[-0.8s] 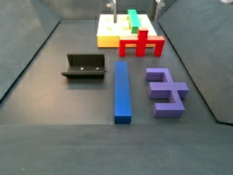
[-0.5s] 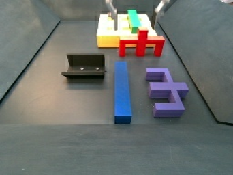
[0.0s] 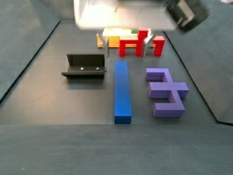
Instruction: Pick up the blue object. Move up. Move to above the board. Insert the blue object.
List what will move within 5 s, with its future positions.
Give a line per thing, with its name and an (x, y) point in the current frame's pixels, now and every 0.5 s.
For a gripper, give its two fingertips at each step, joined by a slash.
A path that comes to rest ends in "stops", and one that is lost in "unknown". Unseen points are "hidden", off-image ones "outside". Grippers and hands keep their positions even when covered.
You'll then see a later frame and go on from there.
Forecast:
long blue bar: (122, 92) (122, 92) (122, 92) (121, 92) (119, 91) (120, 89) (117, 83) (119, 52) (122, 15) hidden hidden
gripper: (108, 54)/(141, 55) (103, 72)/(134, 72) (103, 82)/(132, 83) (111, 83)/(124, 84) (112, 82)/(125, 83) (112, 81)/(125, 81) (111, 78)/(123, 78) (110, 60)/(124, 61) outside outside outside

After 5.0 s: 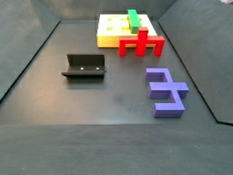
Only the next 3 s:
long blue bar: hidden hidden hidden hidden (112, 9) (116, 17) (117, 20)
gripper: outside outside outside outside (105, 2)/(114, 3) (112, 12)/(120, 13) (111, 16)/(119, 17)

